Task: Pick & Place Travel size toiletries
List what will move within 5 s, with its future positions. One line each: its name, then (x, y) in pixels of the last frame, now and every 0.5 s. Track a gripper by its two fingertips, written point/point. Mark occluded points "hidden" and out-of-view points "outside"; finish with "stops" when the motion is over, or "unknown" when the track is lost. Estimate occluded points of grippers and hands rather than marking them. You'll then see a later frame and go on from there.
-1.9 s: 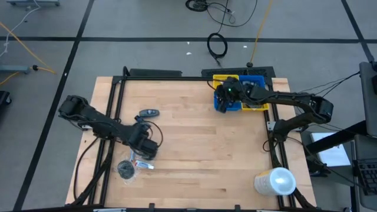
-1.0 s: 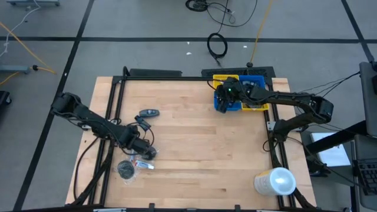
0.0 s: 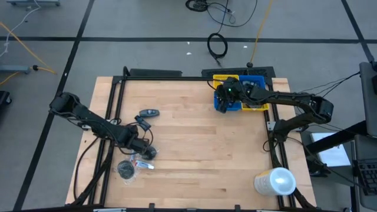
small white tube: (133, 155) hidden hidden hidden hidden (192, 107) (195, 107) (196, 106) (198, 103) (209, 86) (222, 77)
robot's left gripper: (130, 145)/(137, 146) (133, 146)/(134, 146) (144, 135)/(145, 135) (163, 109)/(165, 110) (187, 101)/(188, 102) (197, 101)/(198, 103) (199, 102)/(200, 104) (199, 102)/(200, 105) (195, 98)/(198, 105) (188, 104)/(192, 112) (187, 103)/(191, 110)
robot's right gripper: (214, 97)/(217, 91) (214, 97)/(217, 91) (212, 99)/(214, 93) (205, 106)/(206, 101) (200, 113)/(199, 106) (195, 116)/(194, 109) (195, 115)/(194, 110) (195, 113)/(195, 113) (197, 109)/(197, 109) (209, 90)/(209, 90) (228, 77)/(228, 77)

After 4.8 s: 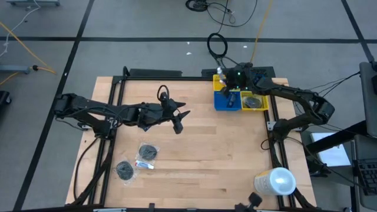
small white tube: (221, 75) (224, 81) (226, 84) (227, 83) hidden hidden hidden hidden hidden hidden hidden
robot's left gripper: (187, 104)/(191, 111) (187, 102)/(191, 109) (184, 105)/(188, 112) (182, 107)/(186, 113) (179, 109)/(183, 115) (165, 107)/(170, 112) (148, 107)/(154, 111) (142, 106)/(149, 113) (140, 106)/(145, 115) (142, 108)/(147, 118) (144, 113)/(148, 122)
robot's right gripper: (222, 80)/(222, 80) (231, 77)/(231, 77) (233, 80)/(233, 80) (233, 80)/(233, 80) (228, 81)/(230, 79) (215, 88)/(218, 84) (210, 96)/(212, 90) stops

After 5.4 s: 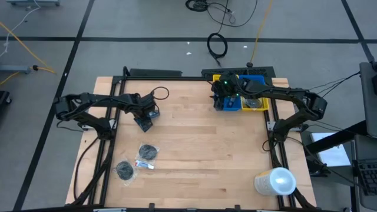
dark gray bottle: (150, 114) (157, 112) (164, 111) (176, 110) (188, 110) (190, 110) (192, 110) (192, 111) (193, 112) (199, 112) (217, 103)
robot's left gripper: (144, 114)/(148, 122) (145, 116)/(148, 121) (159, 111)/(161, 117) (182, 108)/(183, 115) (188, 109)/(189, 116) (192, 109)/(193, 117) (194, 107)/(195, 115) (193, 107)/(195, 115) (192, 103)/(195, 119) (190, 109)/(192, 123) (187, 109)/(191, 123)
robot's right gripper: (210, 96)/(211, 91) (210, 96)/(211, 91) (205, 104)/(206, 98) (202, 111)/(200, 106) (199, 117)/(195, 109) (192, 118)/(188, 107) (188, 119)/(186, 108) (188, 119)/(186, 110) (189, 121)/(186, 112) (192, 124)/(189, 116) (210, 108)/(211, 100)

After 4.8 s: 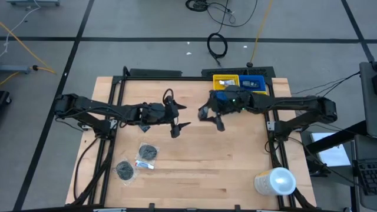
dark gray bottle: (203, 112) (223, 98) hidden hidden hidden hidden hidden hidden (250, 88) stops
robot's left gripper: (188, 108)/(191, 122) (187, 110)/(191, 124) (187, 110)/(191, 124) (187, 110)/(191, 124) (187, 110)/(191, 124) (187, 110)/(191, 124) (186, 109)/(191, 123) (174, 110)/(181, 121) (158, 129)/(165, 140) (149, 140)/(156, 150) (150, 140)/(158, 149)
robot's right gripper: (200, 119)/(198, 111) (228, 89)/(232, 83) (244, 79)/(249, 74) (248, 79)/(253, 75) (251, 82)/(256, 77) (251, 84)/(258, 78) (248, 84)/(255, 78) (235, 88)/(242, 81) (226, 98)/(231, 90) (221, 101)/(226, 92) (221, 101)/(226, 93)

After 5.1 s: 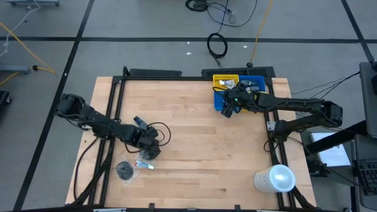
dark disc in clear wrapper: (148, 153) (147, 154) (146, 155) hidden hidden hidden (195, 118) (198, 122) (200, 127) (203, 131) (202, 131)
robot's left gripper: (150, 140)/(158, 149) (151, 143)/(158, 153) (152, 148)/(156, 154) (156, 147)/(156, 147) (170, 136)/(170, 136) (188, 112)/(188, 112) (202, 108)/(202, 108) (207, 129)/(207, 129) stops
robot's right gripper: (221, 101)/(226, 93) (220, 100)/(225, 92) (220, 100)/(225, 92) (220, 100)/(225, 92) (220, 100)/(225, 92) (214, 104)/(218, 96) (210, 114)/(212, 104) (208, 120)/(208, 110) (208, 127)/(206, 115) (207, 129)/(204, 117) (205, 131)/(203, 126)

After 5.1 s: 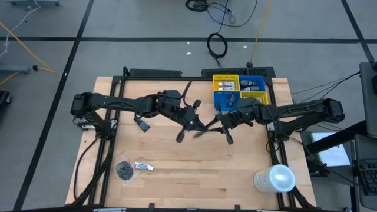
dark disc in clear wrapper: (201, 131) (205, 126) (228, 107) (242, 101) (251, 102) hidden hidden hidden hidden hidden hidden
robot's left gripper: (208, 131)/(208, 131) (205, 127)/(205, 129) (199, 117)/(199, 120) (198, 117)/(198, 119) (198, 117)/(198, 119) (198, 118)/(197, 120) (197, 119)/(197, 122) (194, 122)/(194, 124) (164, 128)/(165, 129) (156, 148)/(157, 152) (154, 162)/(155, 170)
robot's right gripper: (205, 130)/(204, 127) (207, 125)/(207, 124) (232, 106)/(232, 105) (249, 98)/(249, 97) (256, 97)/(257, 96) (257, 97)/(258, 95) (258, 98)/(260, 93) (256, 100)/(259, 91) (245, 99)/(248, 91) (227, 104)/(231, 95) (219, 110)/(222, 101)

